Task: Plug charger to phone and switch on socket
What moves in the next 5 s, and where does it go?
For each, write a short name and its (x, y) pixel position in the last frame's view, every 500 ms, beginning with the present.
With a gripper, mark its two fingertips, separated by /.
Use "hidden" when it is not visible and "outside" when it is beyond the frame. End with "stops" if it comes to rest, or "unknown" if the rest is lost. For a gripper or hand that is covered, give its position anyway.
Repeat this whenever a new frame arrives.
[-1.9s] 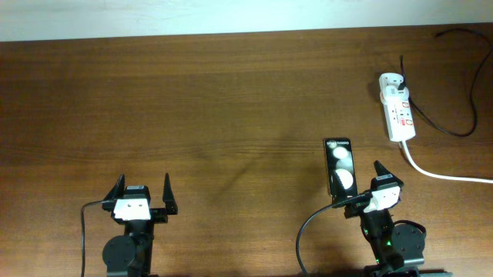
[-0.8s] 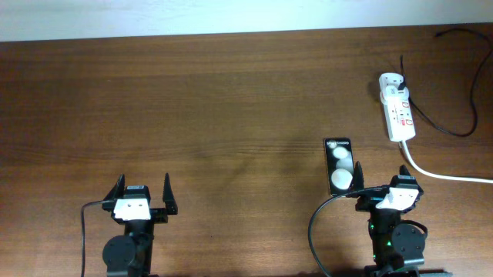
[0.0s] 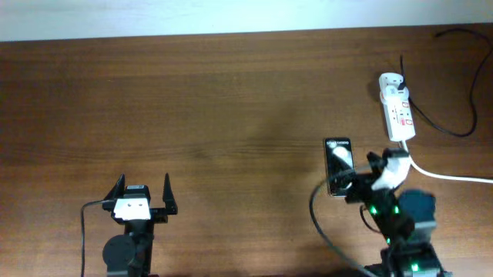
black smartphone: (340, 167) (340, 167) (340, 167) (313, 165) (222, 158) stops
black charger cable: (454, 87) (454, 87) (454, 87) (454, 87) (454, 87) (454, 87) (454, 87) (454, 87) (454, 84) (445, 72) (407, 70)
robot's right gripper: (333, 156)/(368, 154) (322, 147)/(356, 149) (323, 155)/(353, 154) (298, 153)/(318, 146) (250, 141)/(274, 125) (268, 148)/(303, 132) (354, 194)/(402, 193) (418, 89)/(444, 112) (432, 115)/(439, 139) (433, 114)/(433, 114) (346, 44)/(346, 44)

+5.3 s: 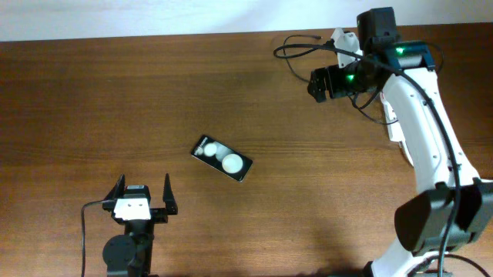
black smartphone: (222, 158) (222, 158) (222, 158) (222, 158) (222, 158) (222, 158) (222, 158) (222, 158) (223, 151) (225, 145) (226, 140)
robot's left gripper: (124, 178)/(165, 176) (124, 178)/(165, 176) (129, 176)/(170, 176) (150, 141)/(189, 147) (193, 131)/(230, 132) (196, 167)/(227, 148) (215, 173)/(238, 147) (219, 176)/(241, 153) (208, 152)/(233, 148) (210, 148)/(234, 169) (210, 141)/(224, 160)
robot's right gripper: (309, 90)/(343, 83) (331, 149)/(373, 138) (327, 174)/(365, 165) (332, 182)/(372, 169) (324, 183)/(362, 173) (330, 198)/(367, 180) stops

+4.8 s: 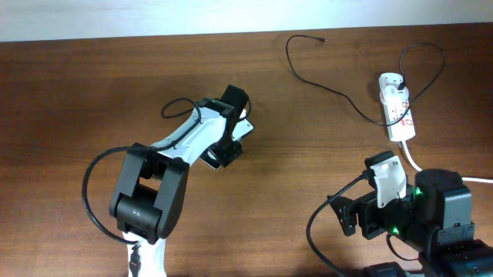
black smartphone: (226, 141) (226, 139) (229, 138) (230, 139) (233, 136) (232, 139) (232, 139) (231, 137) (230, 133) (229, 130) (232, 129)
robot's left gripper: (211, 144)/(228, 161) (207, 135)/(225, 162) (220, 124)/(243, 147) (220, 131)/(240, 149) (234, 122)/(238, 148) (224, 122)/(256, 128) (221, 162)/(236, 134) (238, 159)/(239, 129) (230, 157)/(231, 131) (209, 129)/(239, 119) (218, 131)/(248, 127)

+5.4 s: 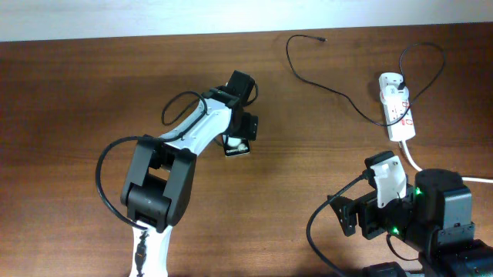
black smartphone: (234, 129) (232, 129) (229, 129) (228, 129) (228, 129) (235, 129) (249, 132) (246, 131) (245, 130) stops
robot's left gripper: (216, 127)/(249, 132) (218, 141)/(249, 132) (214, 136)/(242, 130) (216, 136)/(240, 131) (217, 139)/(241, 135) (225, 135)/(249, 129) (243, 139)/(266, 127) (244, 141)/(264, 126) (243, 142)/(264, 126) (241, 140)/(261, 123) (240, 138)/(260, 121)
robot's right gripper: (330, 198)/(367, 180) (330, 198)/(367, 180) (330, 198)/(367, 180) (330, 198)/(367, 180) (330, 198)/(367, 180) (330, 198)/(367, 180) (295, 190)/(323, 187) (297, 177)/(326, 180) (267, 149)/(297, 158) (247, 137)/(267, 149) (253, 135)/(256, 139)

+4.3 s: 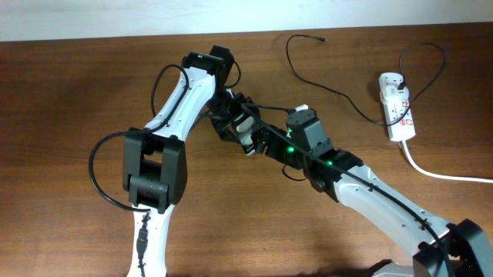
black smartphone: (245, 129) (246, 127) (266, 122) (280, 109) (255, 98) (232, 98) (233, 93) (227, 96) (229, 107) (232, 118) (233, 126)
robot's left gripper: (241, 140)/(261, 124) (240, 138)/(260, 122) (223, 127)/(251, 105) (231, 133)/(254, 119) (236, 114)/(250, 98) (235, 101)/(239, 89) (236, 99)/(237, 92) (232, 93)/(232, 92) (228, 108)/(227, 107) (238, 121)/(238, 120) (239, 123)/(239, 122)
robot's right gripper: (254, 136)/(278, 147) (248, 131)/(259, 140) (265, 139)/(265, 139) (310, 124)/(311, 124) (249, 108)/(250, 108) (247, 104)/(247, 104) (248, 104)/(248, 105) (231, 106)/(242, 122) (289, 145)/(318, 155) (308, 157)/(336, 165) (277, 57)/(300, 57)

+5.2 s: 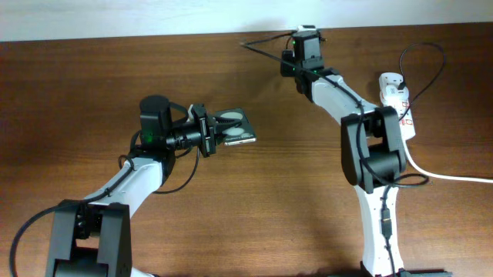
black smartphone: (233, 127) (229, 125) (229, 125) (230, 128) (230, 130) (230, 130) (228, 129) (236, 111) (239, 108) stops
black charger cable: (370, 91) (369, 99) (374, 137) (371, 140) (369, 142) (369, 142) (370, 144) (362, 148) (354, 140) stops
robot's left gripper: (240, 124)/(240, 123) (234, 121)/(234, 121) (234, 122)/(234, 121) (235, 123)/(235, 122) (235, 128)/(235, 127) (235, 127)/(235, 127) (234, 130)/(234, 129) (244, 107)/(244, 107) stops
robot's right gripper: (286, 55)/(304, 56) (293, 99)/(293, 99) (270, 181)/(294, 172) (286, 162)/(324, 156) (285, 146)/(305, 155) (297, 152)/(300, 154) (282, 161)/(282, 161) (269, 183)/(269, 183) (252, 167)/(252, 167) (251, 162)/(251, 162) (250, 160)/(250, 160)

